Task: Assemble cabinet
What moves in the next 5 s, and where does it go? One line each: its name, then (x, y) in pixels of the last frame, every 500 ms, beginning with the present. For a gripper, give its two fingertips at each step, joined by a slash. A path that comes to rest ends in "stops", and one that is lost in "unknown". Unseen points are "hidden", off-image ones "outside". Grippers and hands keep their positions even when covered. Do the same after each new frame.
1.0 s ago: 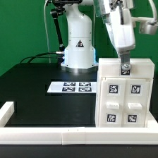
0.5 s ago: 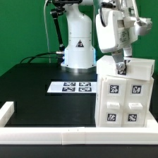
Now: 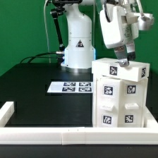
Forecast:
gripper: (131, 60)/(125, 65) (132, 56)/(128, 61) (122, 53)/(142, 56) (118, 55)/(148, 53) (110, 58)/(145, 52) (107, 62)/(135, 54) (105, 69)/(131, 61) (106, 70)/(125, 65) (105, 69)/(128, 65) (109, 68)/(133, 67) (111, 67)/(133, 68)

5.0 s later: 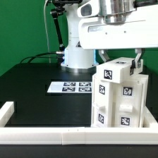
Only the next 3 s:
gripper: (111, 67)/(133, 68) (116, 67)/(128, 70) (121, 66)/(124, 70) (124, 66)/(117, 70) (128, 65)/(119, 70) (128, 63)/(120, 68) (131, 54)/(122, 57)

